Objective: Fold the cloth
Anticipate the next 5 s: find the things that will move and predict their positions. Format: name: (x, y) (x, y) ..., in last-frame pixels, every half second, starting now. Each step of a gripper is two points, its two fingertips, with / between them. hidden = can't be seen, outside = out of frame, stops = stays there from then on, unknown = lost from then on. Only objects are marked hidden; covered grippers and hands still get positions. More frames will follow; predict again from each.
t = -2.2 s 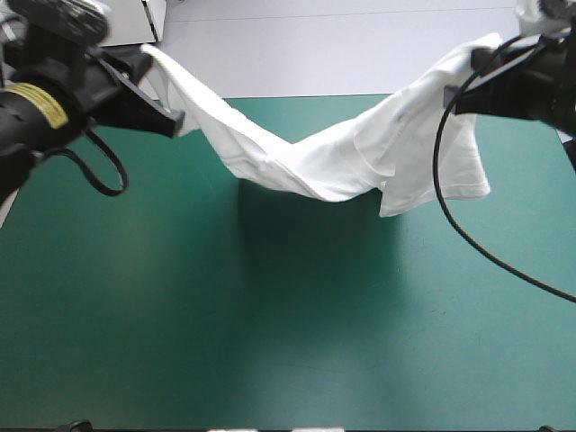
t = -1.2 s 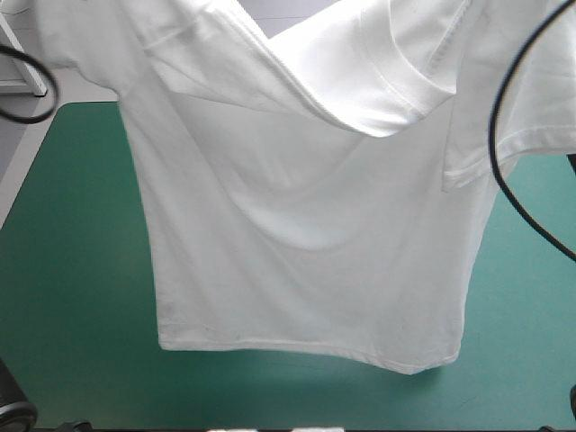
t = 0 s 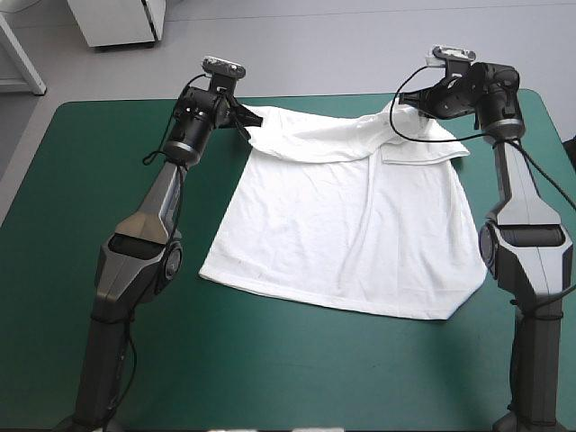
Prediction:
left gripper: (246, 126)/(249, 127) (239, 142)/(253, 144) (227, 115)/(247, 118) (206, 78)/(229, 79) (191, 148)/(216, 147) (193, 243)/(215, 245) (205, 260)/(221, 267) (208, 263)/(219, 268) (212, 267)/(217, 268) stops
right gripper: (419, 113)/(423, 112) (409, 133)/(426, 134) (419, 106)/(440, 104) (453, 106)/(463, 88) (485, 179)/(489, 146) (502, 238)/(504, 199) (498, 239)/(504, 206) (487, 243)/(505, 223) (476, 247)/(506, 241) (471, 264)/(503, 268) (468, 273)/(496, 278)

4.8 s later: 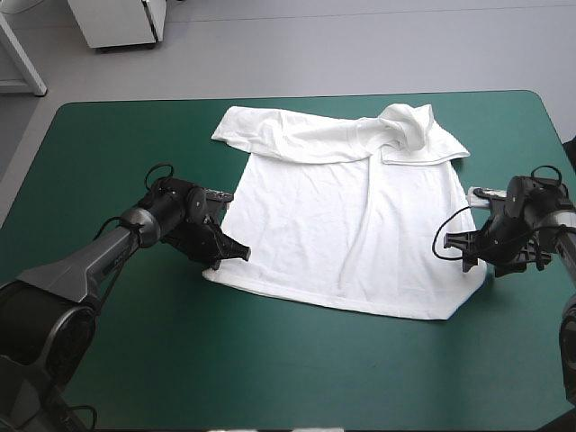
white T-shirt: (353, 214) (353, 214) (352, 213) (349, 171) (335, 153) (319, 138) (316, 105) (313, 73) (320, 72) (334, 114) (335, 136)
left gripper: (212, 267)/(217, 268) (212, 267)/(217, 268) (212, 264)/(217, 265) (214, 175)/(219, 175) outside outside outside outside outside (230, 98)/(234, 98) (234, 141)/(238, 141)
right gripper: (465, 270)/(498, 275) (471, 278)/(493, 282) (469, 277)/(474, 278) (475, 165)/(479, 163) outside outside outside outside outside (416, 108)/(420, 109) (415, 193)/(419, 193)

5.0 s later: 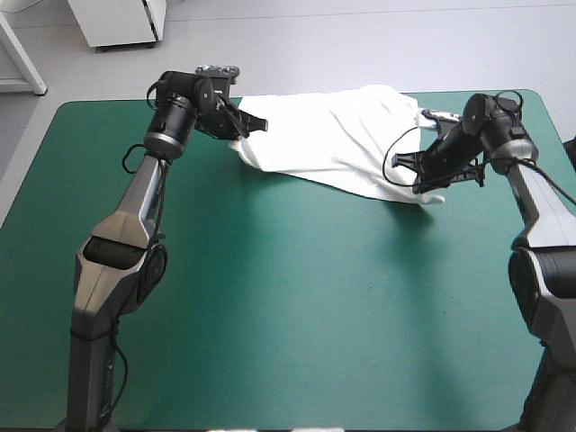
white T-shirt: (335, 135) (335, 165) (331, 220) (330, 233) (328, 245) (327, 255) stops
left gripper: (234, 139)/(239, 139) (215, 220)/(219, 220) (176, 328)/(181, 327) (174, 342)/(182, 332) (172, 355)/(184, 337) (167, 340)/(182, 316) (154, 282)/(172, 261) (149, 279)/(165, 257) (159, 376)/(174, 356) (162, 394)/(178, 377) (172, 390)/(190, 383)
right gripper: (414, 191)/(419, 192) (438, 258)/(442, 259) (466, 345)/(470, 344) (468, 348)/(470, 335) (469, 351)/(471, 327) (473, 331)/(476, 300) (489, 271)/(496, 240) (507, 245)/(518, 207) (483, 263)/(493, 239) stops

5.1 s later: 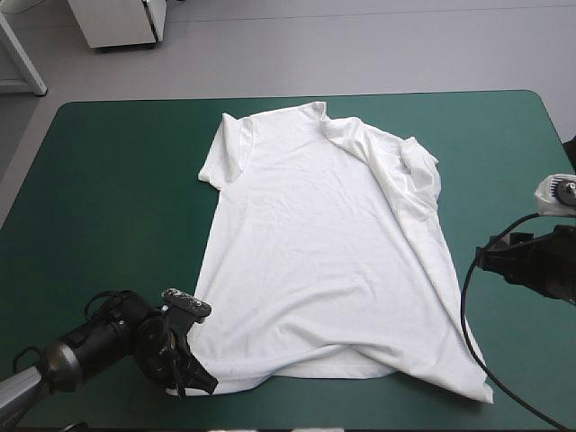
white T-shirt: (327, 255) (327, 255) (327, 255) (327, 255) (327, 255) (323, 233) (326, 189) (327, 165) (317, 170) (306, 108) (295, 90)
left gripper: (174, 390)/(192, 383) (174, 390)/(193, 384) (176, 388)/(191, 385) (181, 388)/(188, 387) (183, 388)/(187, 388) (202, 343)/(207, 343) (192, 203)/(196, 204) (172, 102)/(176, 104) outside outside outside
right gripper: (483, 263)/(493, 239) (475, 316)/(476, 280) (467, 375)/(481, 355) (469, 384)/(481, 371) (471, 391)/(477, 387) (460, 307)/(464, 304) (468, 169)/(471, 164) (481, 89)/(485, 84) outside outside outside

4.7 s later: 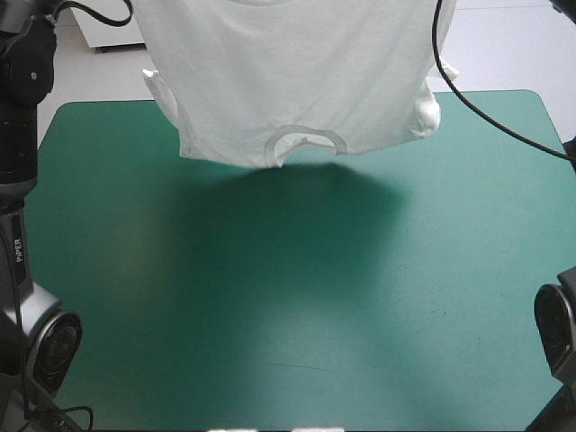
white T-shirt: (293, 63) (296, 108) (296, 135) (298, 136) (302, 156) (300, 192) (299, 227) (298, 246) (298, 251) stops
left gripper: outside outside (209, 124)/(214, 124) (209, 154)/(214, 154) (194, 207)/(198, 207) (170, 282)/(175, 282) (150, 346)/(154, 345) (142, 379)/(147, 378) (145, 367)/(156, 351) (148, 296)/(163, 272) (158, 248)/(173, 233)
right gripper: outside outside (397, 117)/(401, 116) (409, 162)/(414, 162) (417, 212)/(421, 212) (429, 280)/(434, 280) (439, 338)/(444, 338) (444, 369)/(449, 369) (433, 341)/(455, 341) (450, 260)/(462, 238) (468, 224)/(467, 186)

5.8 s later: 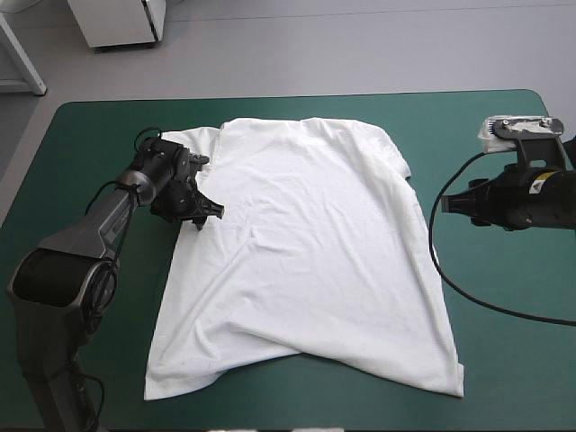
white T-shirt: (298, 252) (298, 252) (298, 252) (298, 252) (298, 251) (298, 247) (292, 212) (298, 126) (299, 105) (300, 124) (304, 140)
left gripper: (181, 220)/(201, 229) (191, 224)/(195, 225) (189, 223)/(193, 224) (189, 223)/(193, 224) (189, 220)/(193, 220) (189, 208)/(193, 209) (184, 132)/(188, 132) (151, 42)/(156, 42) (131, 3)/(137, 4) (153, 42)/(158, 42) (194, 106)/(199, 106)
right gripper: (473, 223)/(472, 185) (457, 216)/(467, 191) (422, 203)/(446, 204) (406, 200)/(429, 202) (401, 208)/(418, 210) (403, 202)/(408, 202) (409, 135)/(414, 135) (427, 43)/(432, 41) (436, 10)/(441, 8) (424, 37)/(429, 36) (401, 82)/(406, 81)

